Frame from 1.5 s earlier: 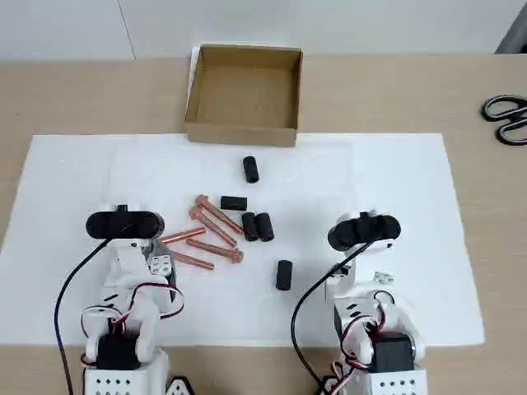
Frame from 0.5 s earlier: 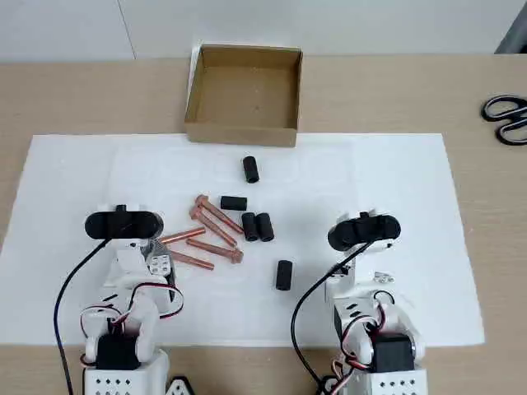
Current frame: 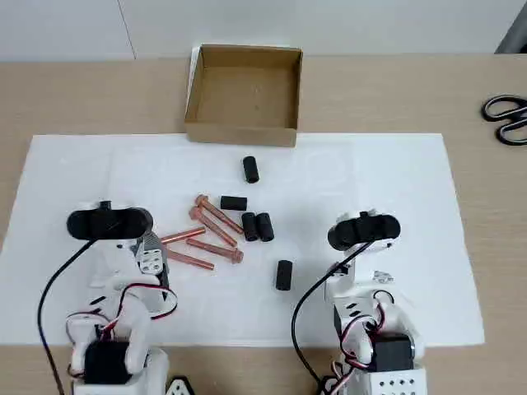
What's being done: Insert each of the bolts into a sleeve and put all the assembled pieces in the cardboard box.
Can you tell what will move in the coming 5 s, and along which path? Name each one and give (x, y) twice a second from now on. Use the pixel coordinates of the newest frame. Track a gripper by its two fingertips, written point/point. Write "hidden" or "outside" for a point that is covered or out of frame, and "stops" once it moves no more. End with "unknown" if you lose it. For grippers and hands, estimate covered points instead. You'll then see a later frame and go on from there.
left gripper: (133, 228)/(137, 228) (121, 210)/(126, 210) (110, 191)/(115, 191) stops
right gripper: (347, 239)/(352, 238) (347, 239)/(352, 238) (347, 239)/(352, 238) (354, 239)/(360, 238) (350, 231)/(356, 229) (294, 190)/(306, 187) (266, 166)/(288, 161) (251, 160)/(278, 156) (240, 168)/(265, 163) (242, 170)/(263, 166) (253, 162)/(270, 159)

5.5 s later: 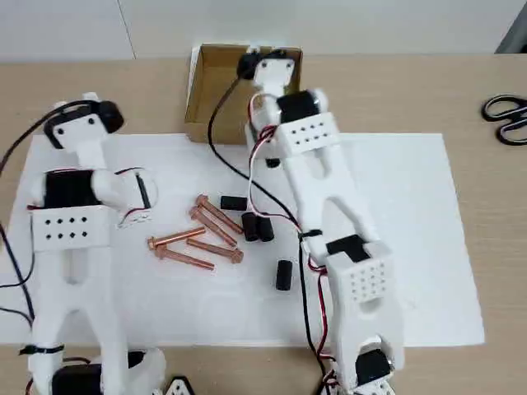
black sleeve: (271, 156) (310, 198) (326, 223) hidden hidden hidden hidden hidden hidden hidden hidden
black sleeve: (234, 203) (234, 203) (234, 203) (234, 203) (234, 203) (234, 201) (235, 192) (236, 182) stops
left gripper: (114, 188)/(119, 188) (143, 192)/(148, 192) (147, 200)/(153, 197) (169, 207)/(185, 198) (192, 213)/(217, 198) (197, 231)/(226, 204) (198, 226)/(229, 198) (200, 220)/(232, 191) (203, 215)/(231, 186) (203, 221)/(225, 198) (216, 211)/(223, 204)
right gripper: (263, 155)/(278, 151) (301, 196)/(317, 193) (317, 221)/(334, 218) (338, 227)/(355, 226) (359, 234)/(376, 234) stops

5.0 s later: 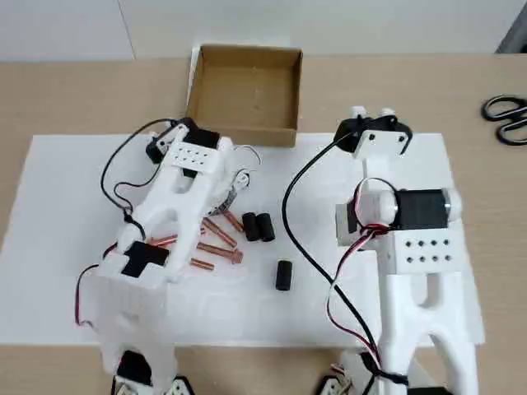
black sleeve: hidden hidden (349, 240) (313, 194) (277, 192) (272, 194) (273, 195) (272, 196) (272, 195) (291, 201) hidden
copper bolt: (224, 211) (219, 196) (213, 158) (201, 144) (228, 146) (235, 148) (249, 157) (262, 174) (272, 194) (291, 201) hidden
left gripper: (216, 211)/(223, 204) (210, 194)/(218, 187) (205, 151)/(214, 146) (191, 137)/(203, 133) (218, 138)/(234, 135) (225, 140)/(243, 136) (238, 148)/(256, 146) (251, 160)/(278, 164) (255, 170)/(306, 191) (191, 126)/(207, 135) (147, 156)/(152, 156)
right gripper: (359, 234)/(376, 234) (357, 236)/(374, 236) (341, 237)/(358, 234) (304, 197)/(321, 189) (265, 191)/(284, 179) (259, 193)/(279, 180) (259, 194)/(279, 181) (259, 194)/(279, 181) (259, 194)/(280, 181) (279, 199)/(298, 188) (306, 178)/(322, 170)

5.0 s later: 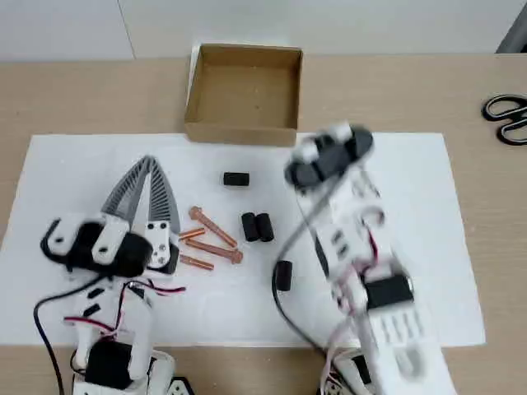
left gripper: (147, 156)/(152, 156) (108, 159)/(115, 159) (93, 160)/(100, 160) (93, 160)/(100, 160) (96, 162)/(103, 162) (96, 162)/(103, 162) (96, 162)/(103, 162) (114, 190)/(119, 190) (118, 209)/(124, 210) stops
right gripper: (306, 178)/(322, 170) (274, 119)/(290, 111) (260, 95)/(276, 88) (259, 96)/(276, 89) (254, 95)/(284, 82) (257, 81)/(288, 67) (264, 95)/(296, 82) (228, 132)/(258, 117) (225, 169)/(246, 149) (231, 182)/(246, 160) (235, 189)/(245, 166)

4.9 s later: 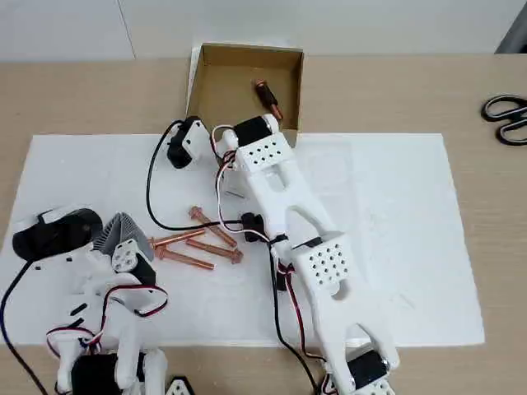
left gripper: (119, 212)/(124, 213) (119, 212)/(124, 213) (119, 212)/(124, 213) (119, 212)/(124, 213) (118, 212)/(124, 213) (119, 203)/(125, 204) (144, 182)/(150, 183) (167, 166)/(174, 165) (171, 183)/(184, 177) (179, 200)/(198, 189) (190, 213)/(211, 197)
right gripper: (236, 189)/(246, 165) (232, 187)/(241, 167) (228, 184)/(236, 169) (233, 185)/(240, 170) (235, 181)/(242, 166) (249, 163)/(259, 150) (271, 176)/(284, 164) (284, 186)/(298, 174) (330, 206)/(346, 198) (355, 222)/(373, 215) (353, 225)/(371, 219)

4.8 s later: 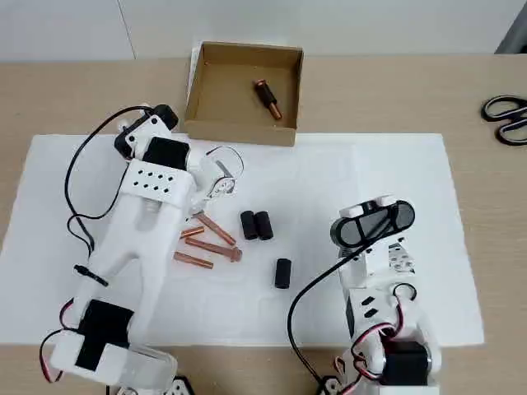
black sleeve: hidden hidden hidden hidden hidden (299, 204) (291, 197) (289, 194) (292, 191) (296, 188) (301, 184)
copper bolt: (211, 225) (211, 225) (211, 223) (211, 219) (216, 195) (209, 169) (183, 116) (243, 114) (265, 126) (272, 137) (279, 148)
left gripper: (187, 207)/(209, 193) (193, 219)/(213, 201) (198, 223)/(214, 207) (202, 222)/(213, 211) (209, 197)/(217, 189) (201, 167)/(210, 159) (177, 116)/(189, 109) (234, 110)/(250, 106) (255, 120)/(273, 118) (262, 130)/(280, 130) (269, 141)/(287, 141)
right gripper: (353, 225)/(371, 219) (353, 225)/(371, 219) (353, 225)/(371, 219) (353, 225)/(371, 219) (352, 227)/(371, 221) (314, 214)/(333, 206) (281, 198)/(301, 188) (278, 196)/(298, 185) (281, 193)/(301, 182) (285, 188)/(305, 179) (289, 184)/(310, 175)

